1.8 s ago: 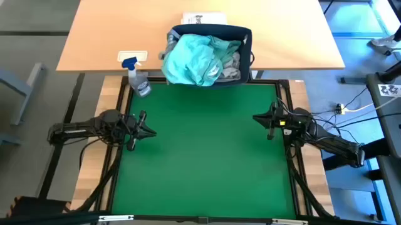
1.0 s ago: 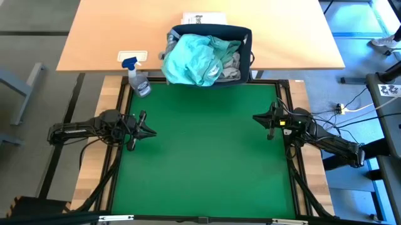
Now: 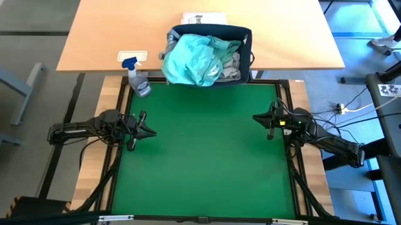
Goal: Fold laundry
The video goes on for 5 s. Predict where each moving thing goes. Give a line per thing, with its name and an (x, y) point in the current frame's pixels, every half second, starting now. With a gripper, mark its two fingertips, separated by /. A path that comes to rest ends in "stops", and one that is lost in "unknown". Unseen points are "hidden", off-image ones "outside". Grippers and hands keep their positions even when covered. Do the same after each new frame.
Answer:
robot's left gripper: (156, 135)/(156, 136) (156, 135)/(156, 136) (156, 135)/(156, 136) (156, 135)/(156, 136) (156, 135)/(156, 136) (154, 114)/(154, 116) (137, 90)/(138, 91) (131, 85)/(131, 86) stops
robot's right gripper: (253, 118)/(253, 116) (253, 118)/(253, 116) (253, 118)/(253, 116) (253, 117)/(253, 116) (254, 113)/(254, 112) (264, 95)/(264, 94) (249, 92)/(249, 92) (232, 71)/(233, 70) (211, 79)/(217, 71) (209, 76)/(214, 70) (211, 67)/(212, 66)

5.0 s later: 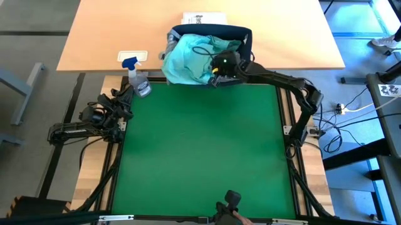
turquoise shorts: (196, 59) (194, 59) (197, 58) (199, 61) (200, 66) (200, 68) (200, 69) (196, 69) (193, 69) stops
robot's left gripper: (133, 86)/(133, 87) (138, 88)/(139, 89) (139, 77)/(144, 82) (163, 59)/(169, 67) (186, 59)/(191, 69) (184, 53)/(190, 62) (193, 64)/(194, 66) (174, 55)/(174, 56) (164, 49)/(164, 50) stops
robot's right gripper: (211, 67)/(212, 66) (212, 50)/(212, 50) (214, 33)/(214, 33) (206, 47)/(206, 47) (198, 62)/(198, 61) (197, 63)/(197, 63) (197, 63)/(197, 62) (221, 61)/(224, 52) (225, 90)/(227, 82) (218, 103)/(220, 96) (215, 98)/(219, 92)

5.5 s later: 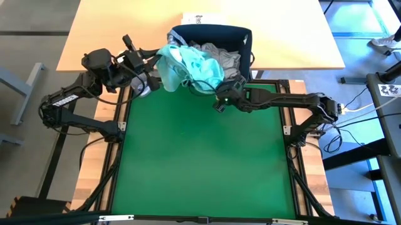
turquoise shorts: (190, 68) (191, 72) (191, 77) (193, 86) (197, 97) (202, 115) (207, 159) (207, 154) (206, 145) (205, 142) (205, 142)
robot's left gripper: (164, 50)/(165, 50) (160, 48)/(161, 49) (150, 41)/(150, 42) (142, 45)/(143, 46) (154, 74)/(154, 75) (164, 99)/(164, 100) (168, 136)/(168, 137) (168, 124)/(168, 124) (161, 120)/(161, 120) (161, 120)/(166, 125) (178, 149)/(181, 154)
robot's right gripper: (221, 86)/(221, 86) (235, 59)/(236, 59) (252, 40)/(252, 40) (262, 51)/(262, 51) (261, 68)/(262, 68) (258, 91)/(258, 91) (268, 144)/(268, 144) (252, 111)/(252, 111) (240, 109)/(240, 109) (237, 105)/(241, 101) (237, 137)/(240, 132)

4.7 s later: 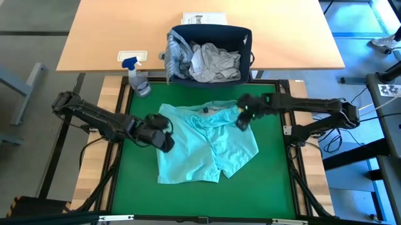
turquoise shorts: (205, 142) (204, 141) (204, 151) (204, 159) (204, 162) (204, 162) (204, 158) (205, 155) stops
robot's left gripper: (171, 130)/(175, 135) (179, 159)/(182, 164) (173, 169)/(175, 174) (170, 172)/(171, 176) (171, 162)/(173, 166) (167, 162)/(169, 167) (175, 147)/(177, 151) (170, 128)/(173, 131) (174, 122)/(177, 126) (181, 134)/(183, 138) (182, 138)/(185, 143)
robot's right gripper: (238, 120)/(242, 114) (237, 145)/(240, 140) (243, 162)/(247, 158) (254, 179)/(255, 173) (233, 136)/(237, 132) (237, 108)/(243, 105) (232, 135)/(235, 130) (233, 128)/(238, 124) (237, 117)/(242, 113) (240, 144)/(244, 139) (255, 166)/(260, 159)

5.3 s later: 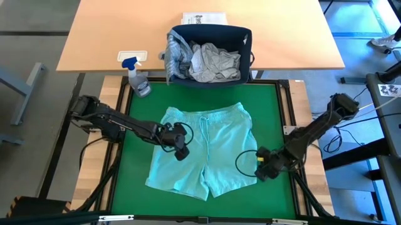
robot's left gripper: (183, 140)/(187, 145) (199, 146)/(201, 151) (198, 150)/(200, 155) (200, 148)/(202, 153) (206, 144)/(208, 149) (207, 152)/(209, 157) (206, 149)/(208, 154) (206, 148)/(208, 153) (206, 148)/(208, 153) stops
robot's right gripper: (256, 173)/(260, 167) (238, 169)/(240, 165) (251, 189)/(251, 183) (254, 172)/(256, 166) (233, 154)/(237, 149) (236, 162)/(238, 156) (235, 164)/(236, 157) (231, 157)/(232, 152) (234, 164)/(234, 164) (231, 160)/(231, 156) (230, 160)/(231, 155)

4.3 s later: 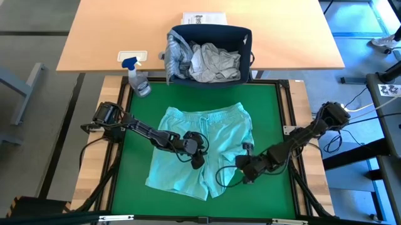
turquoise shorts: (200, 149) (201, 150) (202, 151) (204, 154) (206, 158) (206, 158) (203, 155) (197, 149) (198, 146) (198, 144) (197, 143)
robot's left gripper: (205, 148)/(207, 153) (204, 150)/(206, 155) (204, 151)/(206, 156) (204, 151)/(205, 156) (199, 158)/(201, 162) (167, 141)/(171, 146) (171, 123)/(174, 127) (179, 98)/(181, 103) (181, 119)/(184, 124) (180, 153)/(183, 157) (182, 133)/(182, 138)
robot's right gripper: (235, 164)/(235, 163) (230, 162)/(231, 153) (234, 159)/(234, 158) (260, 186)/(260, 185) (264, 193)/(263, 187) (233, 154)/(233, 147) (239, 146)/(241, 141) (224, 152)/(227, 148) (237, 136)/(239, 130) (243, 140)/(244, 135) (240, 160)/(242, 155)

